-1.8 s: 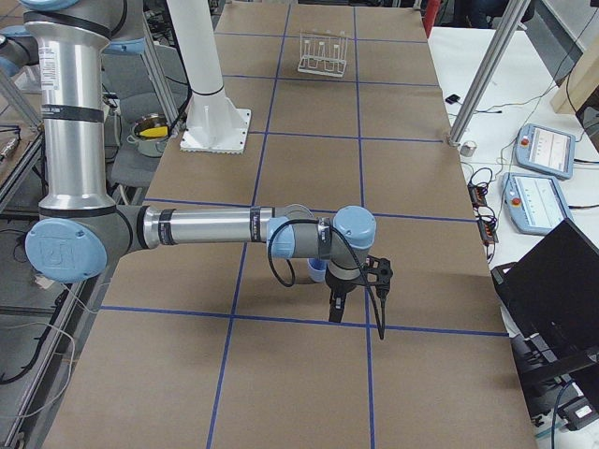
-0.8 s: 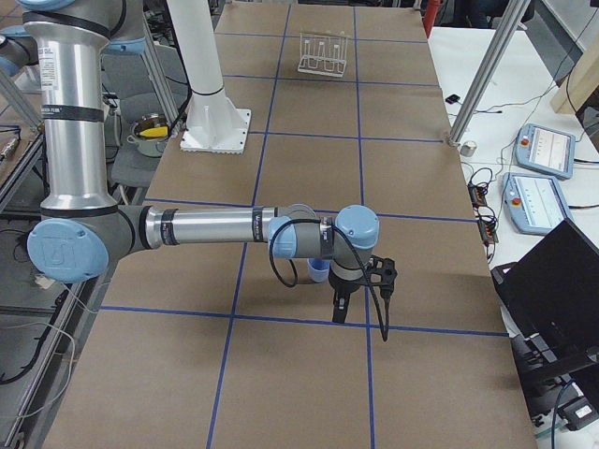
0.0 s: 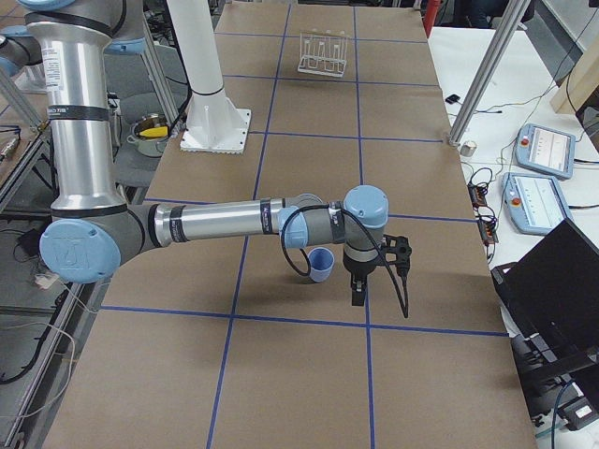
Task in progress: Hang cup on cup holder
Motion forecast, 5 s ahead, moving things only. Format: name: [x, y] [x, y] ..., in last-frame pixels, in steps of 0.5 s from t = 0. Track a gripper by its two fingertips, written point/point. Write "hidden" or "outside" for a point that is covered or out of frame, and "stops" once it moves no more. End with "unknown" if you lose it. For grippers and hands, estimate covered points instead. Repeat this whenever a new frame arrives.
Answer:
robot's right gripper: [357, 271]/[356, 302] [345, 259]/[350, 289] [333, 258]/[341, 287] [327, 259]/[335, 287] [322, 263]/[329, 290] [324, 272]/[326, 280] [326, 256]/[326, 258] [330, 222]/[331, 223] [345, 187]/[346, 189] [347, 156]/[347, 157] [337, 126]/[337, 127]

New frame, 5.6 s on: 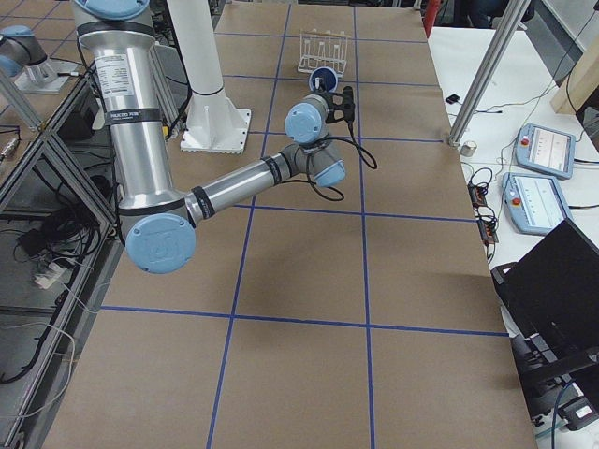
light blue cup: [323, 80] [311, 58] [300, 35] [297, 25] stops
robot's left gripper: outside [343, 12]/outside [324, 24]/outside [315, 30]/[319, 2] [308, 33]/[312, 5] [304, 33]/[309, 5] [300, 34]/[305, 6] [298, 34]/[303, 6] [297, 35]/[302, 8] stops
robot's right gripper: [325, 92]/[325, 93] [313, 62]/[313, 64] [300, 47]/[300, 48] [297, 39]/[297, 41] stops

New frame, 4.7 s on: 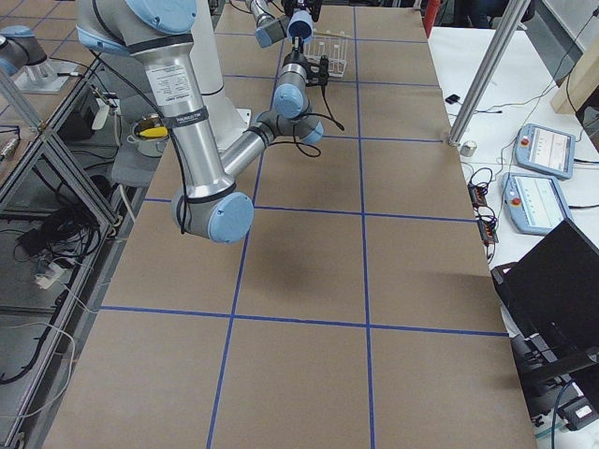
light blue cup: [300, 25] [299, 25] [301, 26] [312, 29] [322, 33] [335, 35] [347, 34] [348, 30] [349, 25] [345, 27] [340, 31]
robot's left gripper: [297, 34]/[301, 9] [294, 33]/[298, 12] [291, 32]/[295, 12] [292, 32]/[296, 12] [312, 31]/[315, 12] [335, 37]/[337, 23] [351, 34]/[353, 29] [355, 19]/[355, 22] [346, 16]/[345, 23] [338, 19]/[336, 27] [336, 22]/[334, 31]
robot's right gripper: [301, 41]/[301, 43] [299, 38]/[299, 44] [298, 31]/[298, 55] [303, 38]/[303, 64] [332, 62]/[332, 90] [374, 116]/[376, 146] [387, 173]/[389, 203] [373, 226]/[380, 254] [353, 257]/[362, 285] [350, 261]/[358, 290] [350, 262]/[358, 290]

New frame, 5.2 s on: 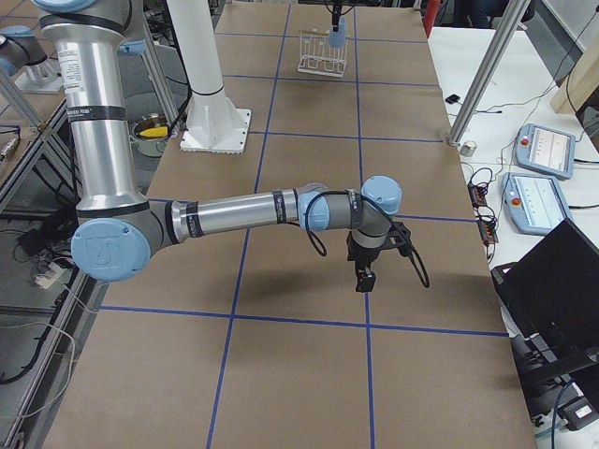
light blue cup: [338, 33] [339, 37] [340, 42] [338, 51] [336, 58] stops
robot's left gripper: [337, 24]/[335, 33] [338, 27]/[336, 36] [340, 33]/[337, 42] [339, 38]/[337, 47] [338, 34]/[335, 45] [347, 9]/[342, 20] outside outside stops
robot's right gripper: [350, 261]/[359, 289] [352, 260]/[360, 288] [352, 259]/[360, 287] [352, 259]/[361, 287] [352, 259]/[361, 287] [351, 263]/[359, 292] [350, 278]/[355, 308] [345, 290]/[346, 323] stops

